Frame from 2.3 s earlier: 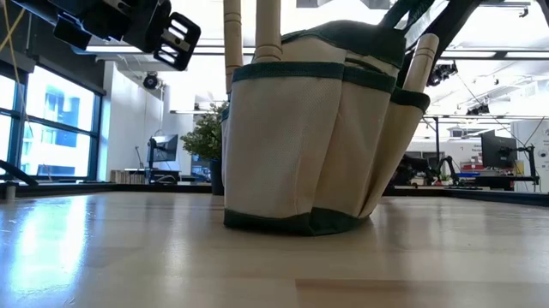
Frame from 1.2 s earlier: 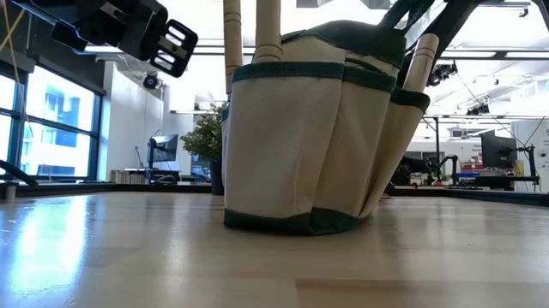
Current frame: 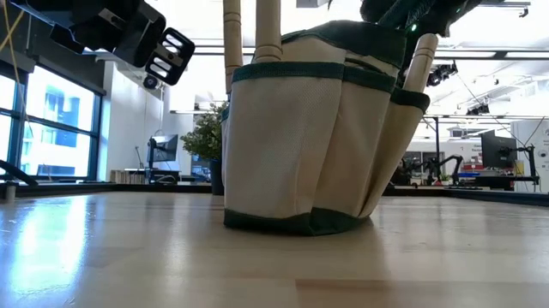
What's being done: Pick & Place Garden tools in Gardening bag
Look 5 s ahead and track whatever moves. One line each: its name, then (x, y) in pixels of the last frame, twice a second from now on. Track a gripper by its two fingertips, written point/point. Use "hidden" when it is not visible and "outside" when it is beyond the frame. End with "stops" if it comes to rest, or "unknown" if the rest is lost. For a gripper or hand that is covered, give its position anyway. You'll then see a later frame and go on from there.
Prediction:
robot's left gripper: (141, 21)/outside (149, 28)/(119, 4) (166, 35)/(141, 12) (176, 27)/(152, 5) (175, 28)/(151, 6) (175, 29)/(151, 7) (175, 30)/(151, 8) (174, 44)/(151, 24) (177, 73)/(157, 57) (169, 87)/(149, 73) (166, 92)/(146, 78)
robot's right gripper: (351, 127)/(353, 127) (342, 88)/(345, 89) (330, 26)/(332, 29) outside outside outside outside outside (329, 20)/(332, 25) outside outside

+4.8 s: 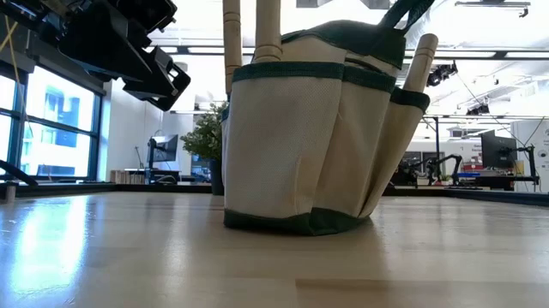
robot's left gripper: (168, 90)/(147, 75) (165, 94)/(144, 80) (160, 100)/(139, 86) (162, 62)/(142, 46) outside outside outside outside outside outside outside

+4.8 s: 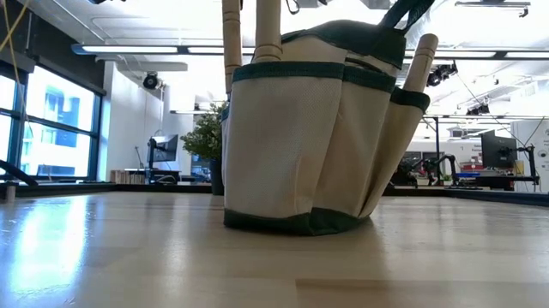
pruning shears with wrist strap: hidden hidden hidden (304, 1) hidden hidden (164, 21) (179, 32) (199, 46) (215, 52) (223, 54)
robot's left gripper: outside outside outside outside outside outside outside outside (184, 14)/(181, 8) (207, 19)/(203, 14) (207, 23)/(203, 17)

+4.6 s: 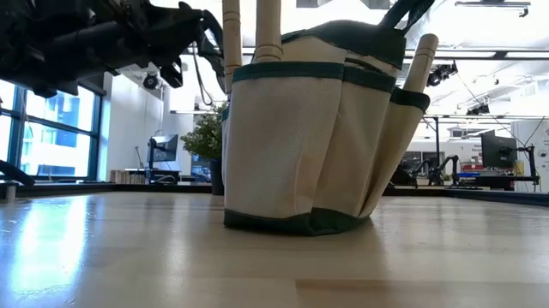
canvas gardening bag with green trim: (319, 128) (316, 129) (313, 129) (311, 130) (311, 130) (317, 128) (323, 126) (330, 128) (334, 128) stops
pruning shears with wrist strap: (218, 53) (224, 55) (231, 56) (238, 58) (237, 55) (240, 54) (245, 60) (251, 68) stops
robot's left gripper: (207, 20)/(203, 15) (207, 20)/(204, 14) (218, 16)/(215, 10) (226, 26)/(223, 21) (222, 21)/(218, 16) (232, 15)/(227, 9) (234, 35)/(229, 30) (248, 49)/(244, 44) (257, 65)/(250, 57) (262, 57)/(250, 43) (261, 30)/(249, 15)

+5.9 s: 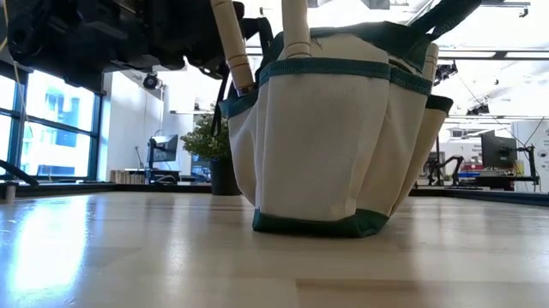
robot's left gripper: (257, 24)/(243, 9) (260, 20)/(246, 5) (264, 8)/outside outside outside outside (225, 2)/(225, 2) (182, 7)/(182, 7) (177, 36)/(177, 36) (172, 59)/(172, 59) (172, 57)/(172, 57)
robot's right gripper: outside outside outside outside outside outside outside outside outside outside (429, 34)/(429, 34)

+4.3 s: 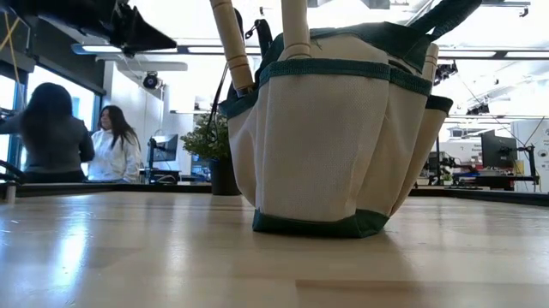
robot's left gripper: (177, 44)/(177, 44) (172, 57)/(172, 57) (171, 59)/(171, 59) (171, 59)/(171, 59) (171, 58)/(171, 58) (170, 60)/(170, 60) (170, 60)/(170, 60) (171, 57)/(171, 57) (151, 26)/(151, 26) (141, 31)/(141, 31) (138, 37)/(138, 37)
robot's right gripper: outside (432, 17)/(432, 18) (423, 52)/(423, 52) (418, 76)/(417, 77) (417, 81)/(417, 82) (426, 87)/(425, 87) (425, 86)/(425, 86) (423, 93)/(423, 94) stops

